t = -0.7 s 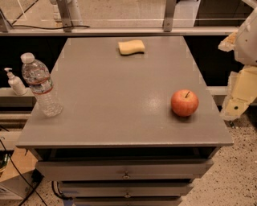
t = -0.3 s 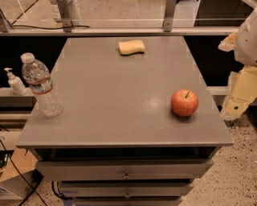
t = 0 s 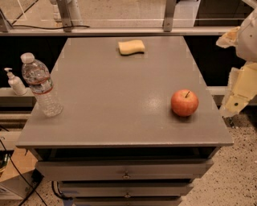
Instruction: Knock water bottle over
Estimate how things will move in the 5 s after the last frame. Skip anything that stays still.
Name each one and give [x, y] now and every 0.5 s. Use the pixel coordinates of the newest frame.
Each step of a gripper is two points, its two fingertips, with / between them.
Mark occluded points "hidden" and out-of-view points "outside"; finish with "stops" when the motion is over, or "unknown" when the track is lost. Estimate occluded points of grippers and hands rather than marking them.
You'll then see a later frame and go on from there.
clear plastic water bottle: [42, 86] [42, 86] [42, 86] [42, 86] [42, 86] [42, 86] [42, 86] [42, 86] [40, 86] [39, 87] [47, 83]
robot gripper: [224, 114]/[217, 43] [198, 108]/[191, 41] [187, 106]/[178, 39] [174, 106]/[166, 40] [137, 111]/[131, 51] [109, 116]/[105, 60] [85, 119]/[80, 65] [66, 119]/[58, 67] [49, 117]/[42, 67] [34, 109]/[33, 70] [38, 96]/[41, 70]

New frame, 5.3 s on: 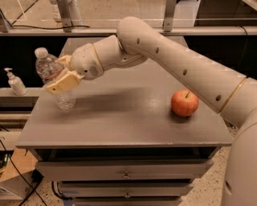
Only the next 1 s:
clear plastic water bottle: [55, 79] [75, 68] [93, 64]
robot gripper: [45, 88]/[50, 67] [70, 79]/[72, 56] [91, 76]/[89, 54]

